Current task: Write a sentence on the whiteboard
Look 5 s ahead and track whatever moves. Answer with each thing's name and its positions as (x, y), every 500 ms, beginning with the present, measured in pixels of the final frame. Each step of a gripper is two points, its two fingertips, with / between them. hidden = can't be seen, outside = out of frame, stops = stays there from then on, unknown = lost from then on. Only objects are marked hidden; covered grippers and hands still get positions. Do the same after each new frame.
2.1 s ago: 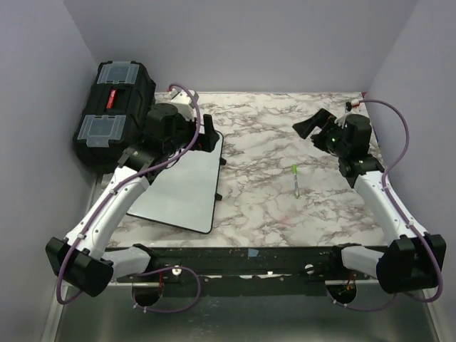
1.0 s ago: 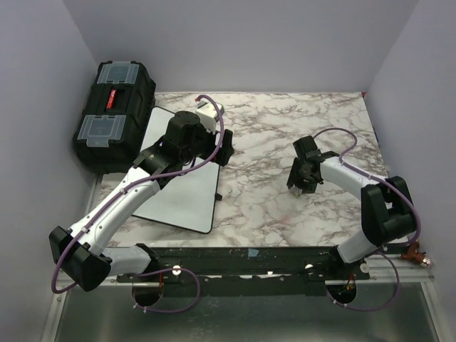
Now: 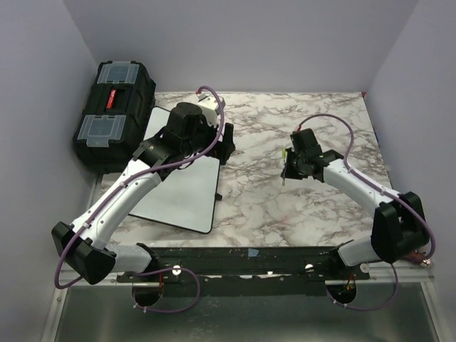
white marker pen: (284, 169) (264, 153) (251, 147) (244, 145) (241, 148) (241, 148) (240, 136) (240, 122) (243, 113) stops
green marker cap: (284, 153) (260, 137) (244, 128) (236, 126) (232, 131) (232, 132) (228, 121) (224, 108) (223, 100) stops
robot's left gripper: (210, 137)/(234, 147) (223, 140)/(241, 148) (227, 127)/(241, 132) (231, 127)/(242, 129) (232, 127)/(239, 127) (235, 129)/(236, 129) (225, 118)/(226, 118) (225, 99)/(225, 99) (223, 92)/(223, 92) stops
robot's right gripper: (284, 175)/(284, 175) (263, 164)/(263, 164) (253, 155)/(253, 155) (246, 153)/(246, 153) (244, 155)/(244, 155) (243, 156)/(245, 154) (239, 150)/(254, 141) (239, 130)/(245, 123) (237, 120)/(239, 115) (234, 114)/(234, 111) (230, 113)/(230, 111)

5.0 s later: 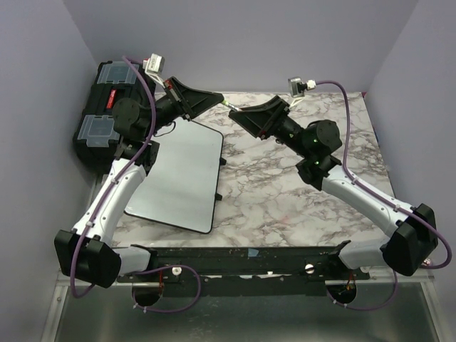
white marker pen: (241, 112) (238, 111) (236, 110) (235, 110) (234, 109) (234, 108) (237, 114) (244, 125) (255, 125) (269, 119) (283, 114)
green marker cap: (221, 100) (218, 100) (215, 100) (213, 100) (211, 100) (211, 100) (214, 104) (222, 114) (209, 107) hidden hidden
robot's left gripper: (222, 95)/(222, 95) (218, 96)/(219, 96) (217, 96)/(218, 96) (215, 97)/(216, 97) (214, 96)/(215, 96) (213, 97)/(214, 96) (215, 100)/(216, 99) (221, 109)/(222, 108) (210, 105)/(211, 104) (205, 102)/(206, 100) (235, 132)/(237, 131)
robot's right gripper: (230, 113)/(230, 111) (227, 112)/(227, 110) (225, 111)/(226, 109) (225, 109)/(225, 107) (224, 108)/(224, 106) (224, 106)/(224, 106) (226, 110)/(226, 109) (236, 120)/(236, 120) (252, 126)/(253, 126) (270, 123)/(271, 122) (284, 107)/(285, 106)

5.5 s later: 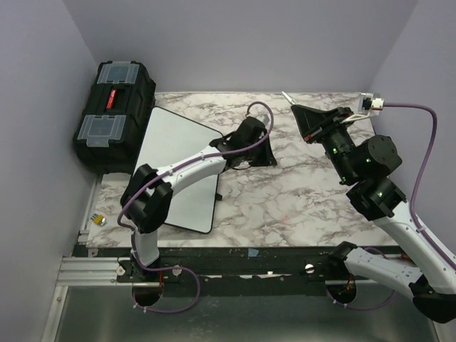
whiteboard: (177, 170) (177, 170) (177, 170) (177, 170) (177, 170) (177, 170) (178, 170) (183, 170) (199, 169) (217, 168) (228, 166)
white marker pen: (296, 108) (300, 114) (296, 133) (288, 133) (281, 123) (280, 126) (276, 130) (278, 130) (281, 131) (287, 133) (292, 135)
robot's left gripper: (273, 163)/(275, 163) (278, 184)/(280, 185) (268, 190)/(278, 193) (246, 167)/(265, 172) (168, 138)/(190, 134) (130, 143)/(152, 136) (138, 153)/(156, 145) (145, 149)/(162, 142) (171, 146)/(188, 142) (198, 136)/(214, 134) (215, 129)/(231, 130)
robot's right gripper: (295, 104)/(296, 104) (298, 110)/(299, 110) (294, 131)/(295, 131) (279, 123)/(281, 123) (276, 119)/(277, 119) (274, 123)/(275, 123) (271, 127)/(272, 127) (271, 127)/(272, 127) (276, 128)/(278, 128) (283, 130)/(284, 130) (288, 132)/(289, 132)

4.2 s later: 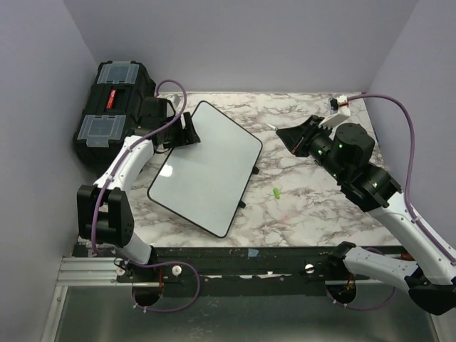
whiteboard: (208, 169) (222, 167) (229, 167) (229, 167) (229, 167) (229, 167) (229, 167) (228, 168) (230, 167) stops
white marker pen: (284, 133) (289, 134) (292, 135) (293, 136) (293, 137) (286, 140) (281, 143) (279, 145) (276, 150) (272, 156) (260, 167)
robot's left gripper: (183, 143)/(199, 139) (207, 134)/(223, 133) (214, 127)/(232, 129) (189, 111)/(212, 114) (177, 121)/(195, 122) (189, 137)/(201, 136) (196, 146)/(203, 145) (200, 152)/(205, 151) (209, 153)/(209, 153) stops
robot's right gripper: (279, 130)/(281, 130) (285, 131)/(286, 131) (288, 133)/(289, 133) (289, 133)/(290, 133) (287, 132)/(289, 133) (282, 136)/(284, 137) (275, 140)/(276, 140) (274, 142)/(275, 142) (271, 148)/(272, 148) (265, 155)/(267, 155) (257, 160)/(258, 160)

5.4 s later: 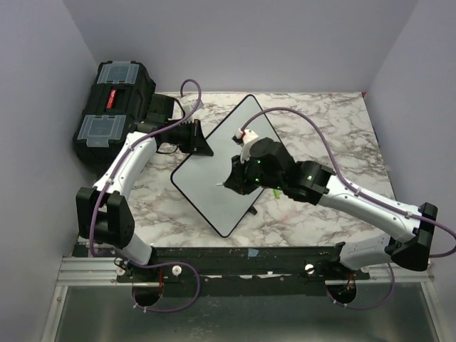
white marker pen: (232, 183) (213, 177) (202, 177) (202, 178) (206, 195) (205, 192) (201, 180) (205, 185) (210, 189) (206, 178) (209, 177)
robot's right gripper: (227, 182)/(228, 181) (206, 177)/(207, 176) (196, 178)/(197, 177) (195, 179)/(196, 178) (199, 195)/(200, 194) (200, 189)/(202, 188) (195, 180)/(196, 179) (199, 184)/(201, 183) (204, 188)/(206, 187) (200, 177)/(202, 176) (200, 173)/(201, 172)

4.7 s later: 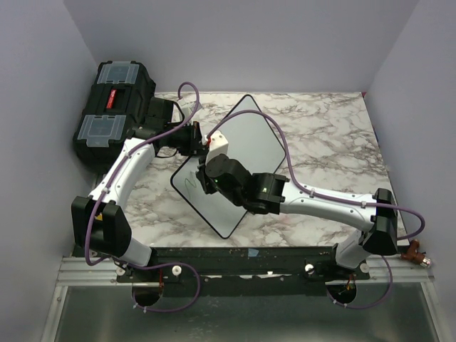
white marker pen: (205, 174) (212, 180) (219, 179) (219, 175) (216, 173) (217, 179) (216, 175) (216, 173) (217, 169) (222, 175) (225, 178)
robot's right gripper: (199, 172)/(200, 172) (206, 179)/(208, 178) (213, 178)/(214, 177) (215, 168)/(217, 167) (209, 171)/(211, 170) (211, 178)/(212, 178) (211, 173)/(213, 173) (210, 170)/(212, 170) (212, 165)/(213, 165) (214, 171)/(215, 171) (219, 178)/(221, 178)

